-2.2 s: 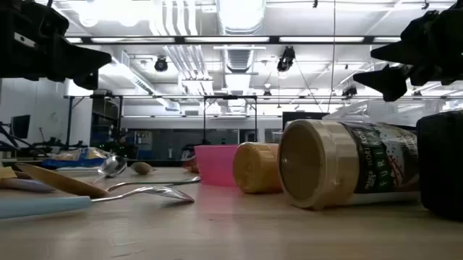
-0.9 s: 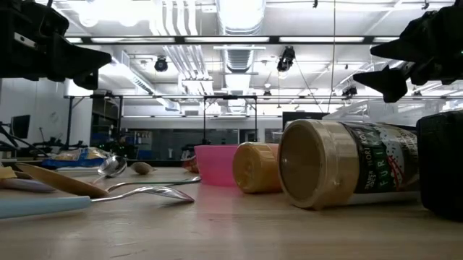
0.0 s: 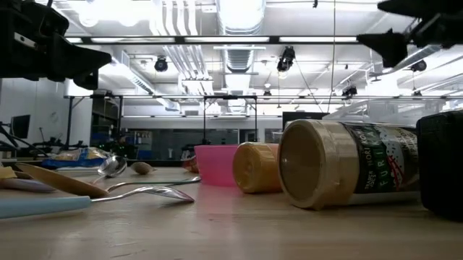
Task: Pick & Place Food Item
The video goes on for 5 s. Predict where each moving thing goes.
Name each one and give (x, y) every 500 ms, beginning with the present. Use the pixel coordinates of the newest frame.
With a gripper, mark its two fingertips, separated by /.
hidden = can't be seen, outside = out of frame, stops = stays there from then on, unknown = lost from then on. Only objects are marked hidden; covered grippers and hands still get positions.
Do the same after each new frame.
robot's right gripper: (376, 7)/(355, 37) outside/(324, 25) (289, 10)/(286, 43) (246, 38)/(248, 62) (222, 60)/(228, 78) (217, 74)/(226, 79) (233, 116)/(244, 118) (235, 146)/(242, 141) (238, 162)/(244, 156) (237, 164)/(242, 161) (237, 163)/(238, 162)

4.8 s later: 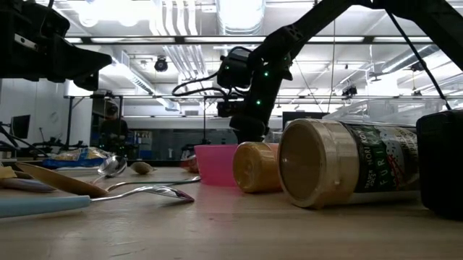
red and silver snack bag: (214, 160) (213, 160) (210, 158) (219, 146) (234, 109) (285, 63) (336, 59) (360, 89) (374, 112) hidden hidden
robot's right gripper: (237, 163)/(239, 162) (236, 163)/(236, 163) (234, 156)/(235, 156) (231, 128)/(231, 128) (238, 91)/(238, 91) (297, 38)/(297, 38) (342, 42)/(342, 42) (369, 77)/(369, 77) (378, 103)/(378, 103) (372, 104)/(382, 99) (369, 106)/(383, 98)

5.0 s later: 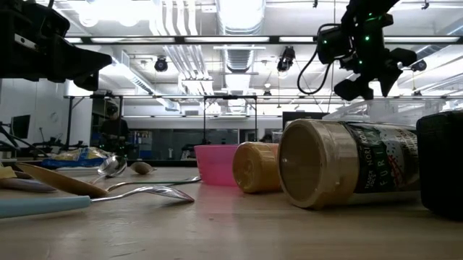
robot's right gripper: (369, 106)/(383, 98) (360, 100)/(376, 93) (339, 64)/(353, 64) (353, 37)/(362, 48) outside outside outside outside outside outside outside

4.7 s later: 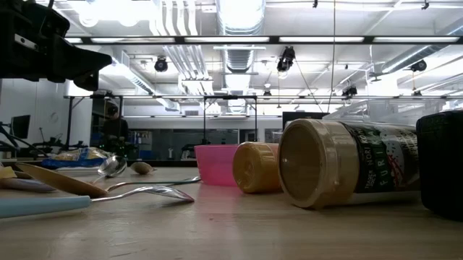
black container: (450, 165) (450, 165) (450, 165) (450, 165) (447, 165) (437, 165) stops

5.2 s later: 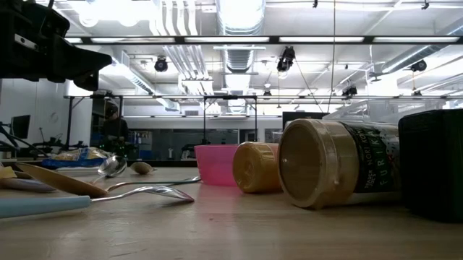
orange and white snack bag: hidden hidden hidden hidden (439, 37) (347, 13) (309, 24) (314, 44) (341, 64) (350, 107) (351, 120)
robot's right gripper: outside outside outside outside outside outside (298, 16)/(298, 16) (305, 39)/(305, 39) (334, 63)/(334, 62) (340, 103)/(341, 103) (340, 119)/(343, 118)

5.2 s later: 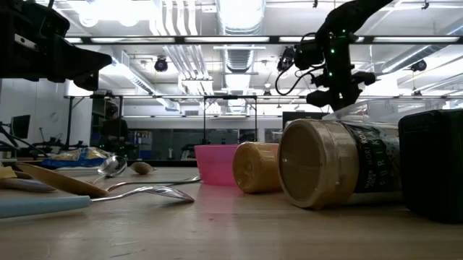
robot's left gripper: (111, 61)/(111, 61) (110, 61)/(110, 61) (110, 61)/(110, 61) (111, 61)/(110, 61) (111, 61)/(111, 61) (111, 61)/(111, 61) (111, 61)/(111, 61) (110, 61)/(110, 61) (110, 61)/(110, 61) (111, 83)/(111, 83) (100, 97)/(100, 97)
robot's right gripper: (338, 119)/(345, 116) (335, 116)/(344, 112) (321, 78)/(330, 78) (287, 38)/(293, 44) (253, 15)/(257, 23) (260, 22)/(263, 29) stops

